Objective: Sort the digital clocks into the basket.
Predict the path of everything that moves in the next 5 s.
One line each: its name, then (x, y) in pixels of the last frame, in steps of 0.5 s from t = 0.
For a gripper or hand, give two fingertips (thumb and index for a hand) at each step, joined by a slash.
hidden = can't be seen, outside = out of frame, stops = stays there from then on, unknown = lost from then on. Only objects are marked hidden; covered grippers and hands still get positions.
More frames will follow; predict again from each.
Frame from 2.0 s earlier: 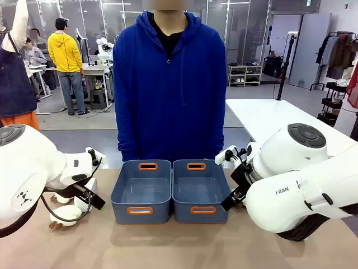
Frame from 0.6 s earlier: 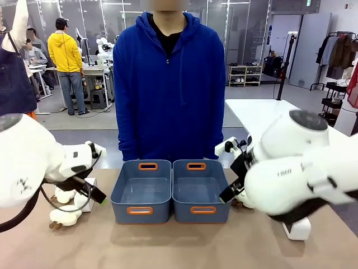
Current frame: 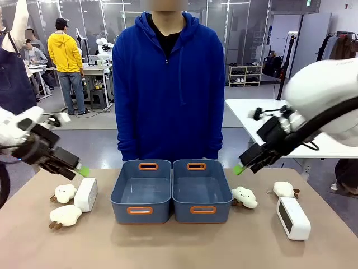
white cloud plush toy: (64, 193) (64, 193) (64, 193) (65, 194) (82, 183) (107, 187) (132, 191) (148, 193) stops
hand on the left: outside outside (93, 161)/(89, 167) (79, 186)/(65, 197) (91, 178)/(80, 184) (117, 182)/(108, 190) (143, 186)/(136, 197) (166, 177)/(161, 188) (185, 149)/(181, 154) outside outside
hand on the right: outside outside (202, 167)/(206, 173) (201, 164)/(205, 170) (202, 163)/(206, 169) (209, 163)/(214, 168) (217, 163)/(221, 167) (218, 161)/(222, 165) (211, 156)/(214, 160) (214, 155)/(216, 159) (215, 157)/(218, 161)
robot's left gripper: (88, 175)/(75, 177) (12, 147)/(8, 163) outside outside stops
robot's right gripper: (251, 172)/(235, 173) (295, 166)/(287, 149) (329, 173)/(324, 151) (331, 172)/(326, 151) (333, 172)/(328, 151) (332, 172)/(327, 151) (333, 173)/(327, 151) (333, 177)/(313, 161) (305, 204)/(278, 194) (306, 213)/(278, 205) (299, 220)/(281, 215)

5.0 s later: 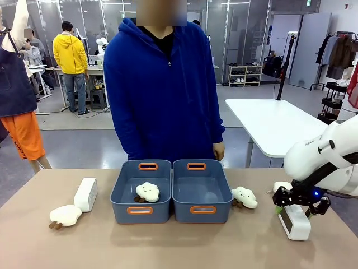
white digital clock: (293, 219) (294, 219) (294, 197) (279, 177) (232, 163) (211, 165) (206, 182) (205, 188) stops
white cloud plush toy: (285, 191) (285, 191) (285, 191) (285, 191) (285, 191) (280, 187) (266, 178) (259, 175) hidden (165, 154) (148, 183)
hand on the left: outside outside (169, 166)/(164, 172) (177, 165)/(173, 171) (178, 163)/(173, 169) (175, 161)/(170, 167) (174, 163)/(169, 169) (167, 165)/(163, 170) (159, 165)/(154, 171) (148, 165)/(144, 171) (139, 164)/(134, 169)
hand on the right: (215, 157)/(218, 161) (219, 164)/(224, 168) (234, 165)/(239, 168) (253, 162)/(260, 165) (271, 173)/(285, 178) (269, 183)/(287, 188) (262, 178)/(273, 184) (257, 175)/(265, 182) (236, 158)/(242, 164) (175, 150)/(181, 161) (138, 184)/(146, 191)
robot's right gripper: (299, 220)/(281, 215) (298, 220)/(283, 217) (299, 197)/(284, 193) (276, 178)/(263, 174) (225, 161)/(214, 157) (209, 166)/(198, 163) (210, 182)/(196, 179) (214, 180)/(195, 176) (226, 181)/(205, 176) (260, 177)/(241, 167) (316, 179)/(304, 164)

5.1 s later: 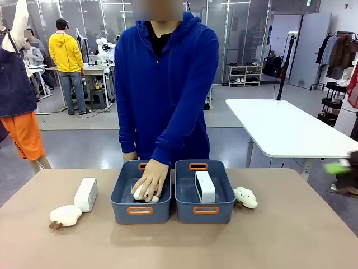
white cloud plush toy: (144, 191) (144, 187) stops
white cloud plush toy: (65, 216) (65, 216) (65, 216) (65, 216) (65, 216) (65, 216) (65, 216) (74, 205) (118, 170) (148, 179) (156, 184)
hand on the left: (137, 163)/(133, 169) outside outside outside (124, 143)/(123, 154) (99, 160)/(88, 171) (76, 185)/(54, 197) (89, 206)/(64, 219) (129, 166)/(116, 178) (162, 174)/(150, 180) (165, 157)/(156, 162)
hand on the right: (132, 193)/(140, 198) (169, 172)/(175, 177) (206, 152)/(209, 155) (212, 149)/(214, 154) (215, 165)/(218, 170) (216, 167)/(220, 171) (216, 163)/(221, 168) (214, 158)/(219, 162) (212, 159)/(217, 165) (211, 160)/(215, 165) (209, 160)/(213, 165)
robot's left gripper: outside outside outside (24, 160)/(4, 171) (67, 172)/(43, 179) (71, 163)/(48, 173) outside outside outside (13, 147)/outside (76, 172)/(53, 180)
robot's right gripper: (332, 186)/(325, 170) outside outside stops

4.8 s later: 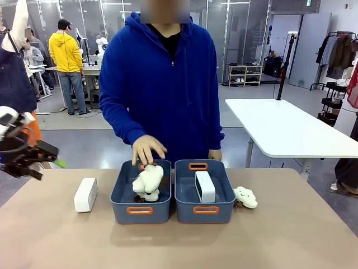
white digital clock: (86, 194) (86, 194) (86, 194) (81, 181) (75, 164) (79, 150) (126, 150) (169, 151) (184, 166) (191, 188) (194, 197)
white cloud plush toy: (144, 184) (142, 186) (135, 188) (132, 187) (130, 185) stops
white cloud plush toy: (152, 178) (162, 193) stops
white cloud plush toy: (244, 198) (244, 198) (244, 198) (244, 198) (244, 198) (244, 196) (246, 187) (249, 176) (253, 171) (243, 157) (206, 152)
hand on the left: (165, 157)/(152, 164) (166, 155)/(162, 160) outside outside outside (150, 160)/(147, 165) outside outside outside outside outside
hand on the right: (209, 160)/(214, 165) (208, 159)/(213, 164) (210, 159)/(215, 164) (218, 167)/(226, 173) (227, 178)/(239, 186) (235, 185)/(249, 195) (240, 178)/(249, 190) (245, 169)/(251, 181) (248, 164)/(255, 168) (238, 150)/(244, 160) (201, 147)/(206, 158)
robot's left gripper: (61, 164)/(39, 175) (86, 180)/(63, 186) (96, 189)/(72, 191) (90, 198)/(84, 198) (94, 193)/(81, 194) (79, 145)/(68, 151) (129, 140)/(121, 148) (180, 151)/(170, 157) (194, 161)/(184, 168) (195, 169)/(179, 181) (171, 152)/(155, 163)

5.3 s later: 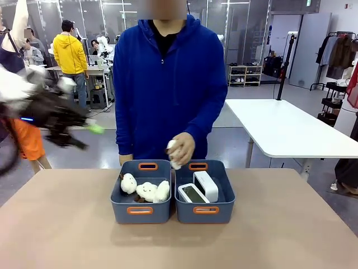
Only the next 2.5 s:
white cloud plush toy: (175, 154) (145, 187) (144, 182) stops
hand on the left: (132, 165)/(128, 171) (130, 163)/(125, 169) (140, 161)/(136, 168) (157, 166)/(153, 171) outside outside
hand on the right: (169, 150)/(173, 160) (131, 189)/(140, 194) (141, 152)/(139, 163) (214, 136)/(213, 143) (221, 145)/(222, 150) (222, 148)/(224, 154)
robot's left gripper: (102, 134)/(89, 148) (0, 147)/outside outside outside stops

